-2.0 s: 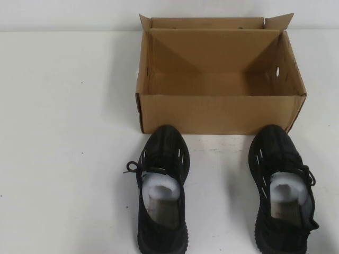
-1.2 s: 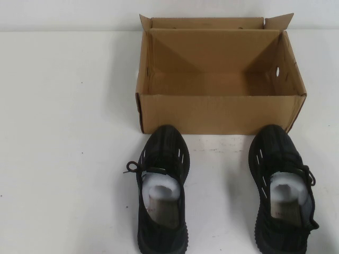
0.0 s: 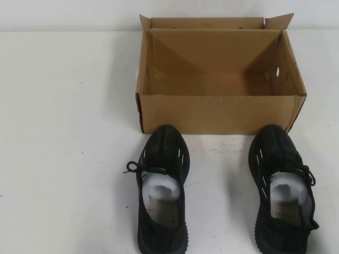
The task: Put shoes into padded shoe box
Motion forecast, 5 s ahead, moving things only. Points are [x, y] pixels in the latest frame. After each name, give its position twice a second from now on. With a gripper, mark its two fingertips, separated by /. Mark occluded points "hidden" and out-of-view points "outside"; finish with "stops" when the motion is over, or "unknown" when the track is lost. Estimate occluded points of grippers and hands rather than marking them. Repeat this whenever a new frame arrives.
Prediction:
black sneaker: [282, 192] [282, 192] [282, 192] [282, 192] [282, 192] [282, 192] [283, 192] [284, 192] [286, 192] [287, 193] [298, 172]
robot's right gripper: outside outside outside [320, 134]/[321, 134] [293, 175]/[302, 152] [286, 167]/[290, 142] [287, 161]/[289, 145] [292, 159]/[297, 136] [298, 159]/[302, 141] [301, 158]/[301, 158] [337, 135]/[337, 135]

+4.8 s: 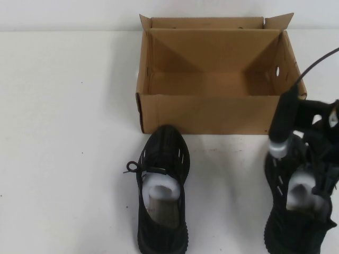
black sneaker: [297, 197] [298, 135] [270, 67] [252, 55] [237, 50] [229, 54] [223, 59] [224, 67] [224, 71] stops
robot's right gripper: [317, 157]/[317, 157] [336, 66]/[336, 66] [313, 12]/[313, 12] outside outside outside outside [226, 7]/[226, 7] [219, 10]/[219, 10] stops

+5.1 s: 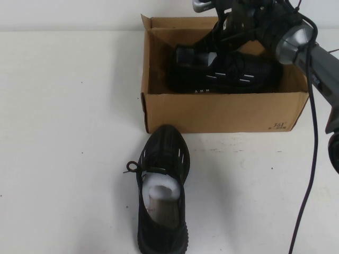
robot's right gripper: [219, 12]/[221, 12] [213, 5]/[235, 1] outside outside outside outside outside outside outside outside outside

